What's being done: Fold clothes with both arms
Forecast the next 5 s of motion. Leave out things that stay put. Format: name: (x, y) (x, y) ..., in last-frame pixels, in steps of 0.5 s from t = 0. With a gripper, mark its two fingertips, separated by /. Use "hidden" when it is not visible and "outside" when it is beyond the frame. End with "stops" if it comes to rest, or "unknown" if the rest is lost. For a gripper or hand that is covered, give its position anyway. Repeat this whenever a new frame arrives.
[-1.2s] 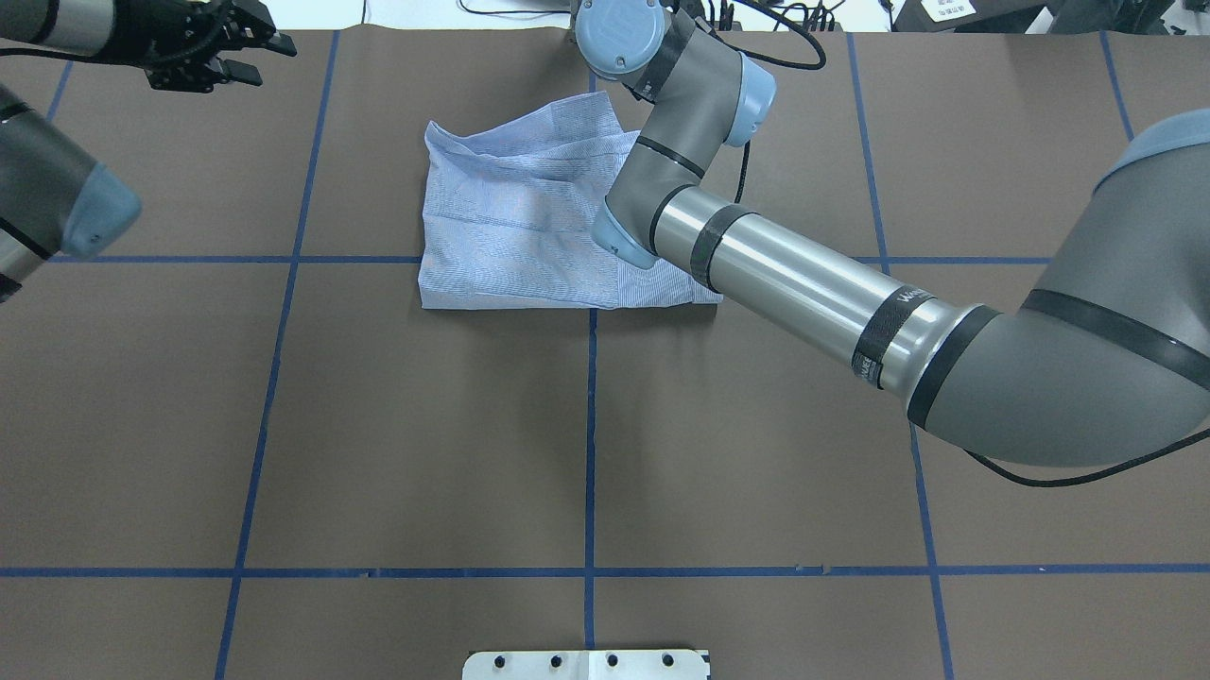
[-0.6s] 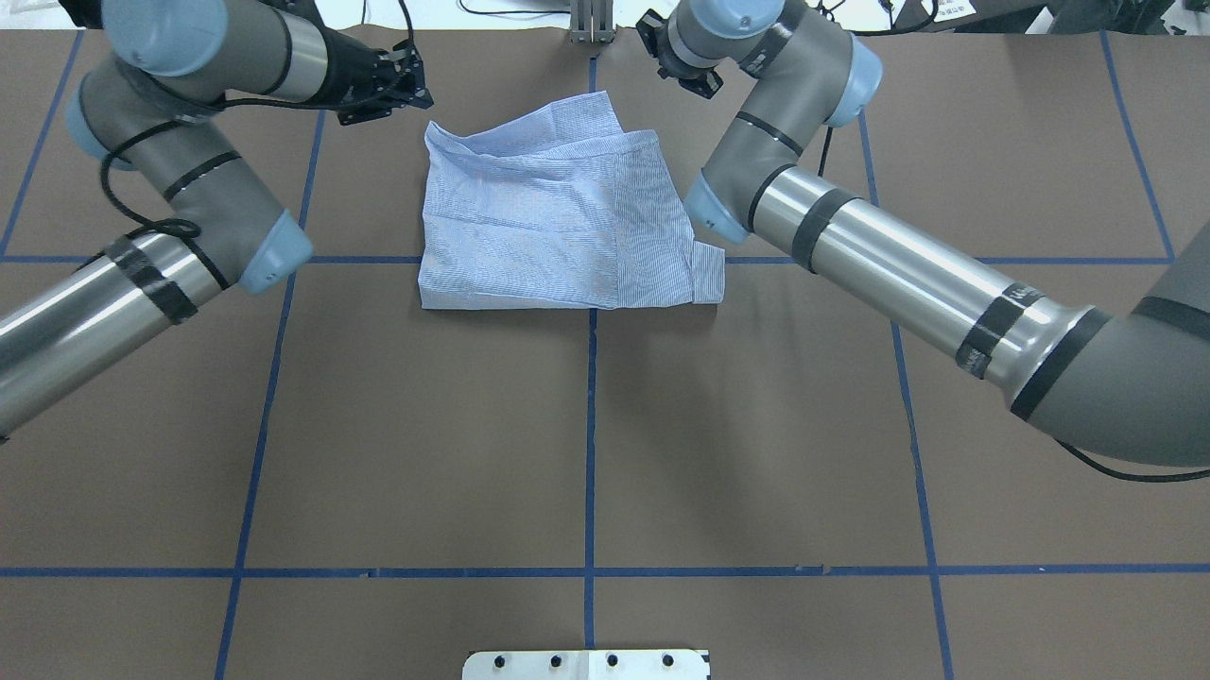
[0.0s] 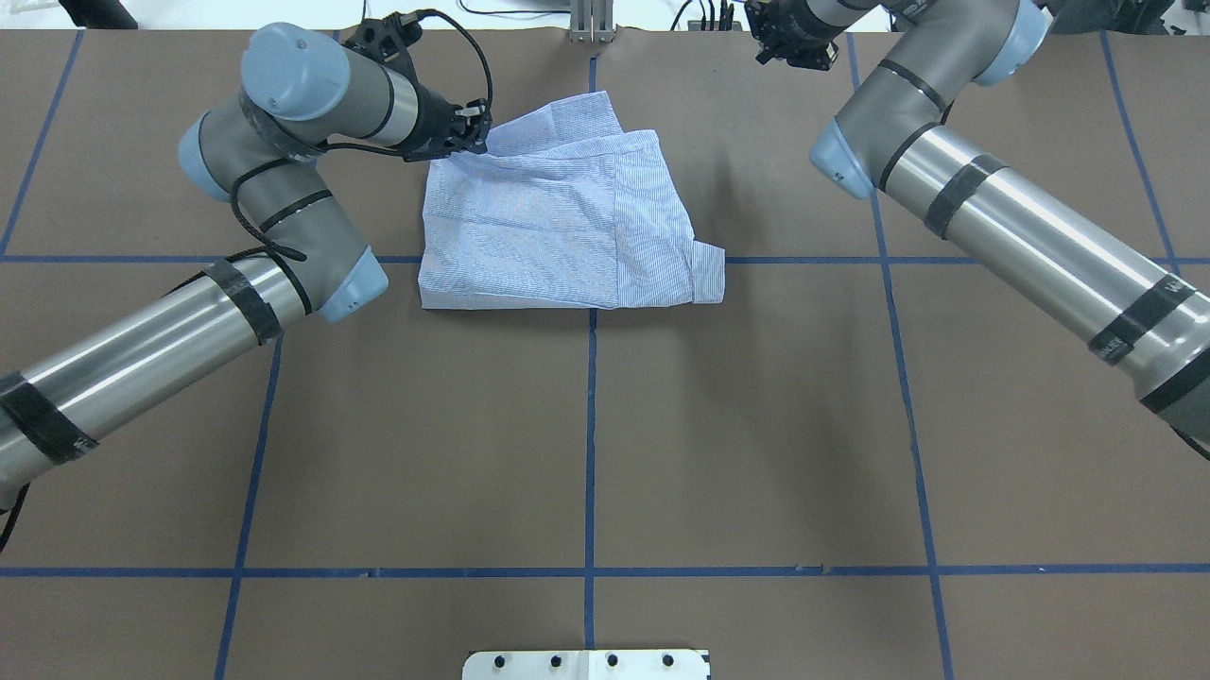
robot's left gripper: (482, 146)/(483, 146) (495, 174)/(495, 174) (488, 136)/(488, 136) (428, 70)/(428, 70) (386, 14)/(386, 14) (270, 9)/(271, 9) (93, 14)/(93, 14) outside outside outside outside
robot's right gripper: (761, 60)/(761, 60) (803, 54)/(803, 54) (813, 68)/(813, 68) (822, 87)/(822, 87) (842, 74)/(842, 74) (914, 77)/(924, 82) (1040, 111)/(1059, 114) (1148, 210)/(1198, 213) outside outside outside

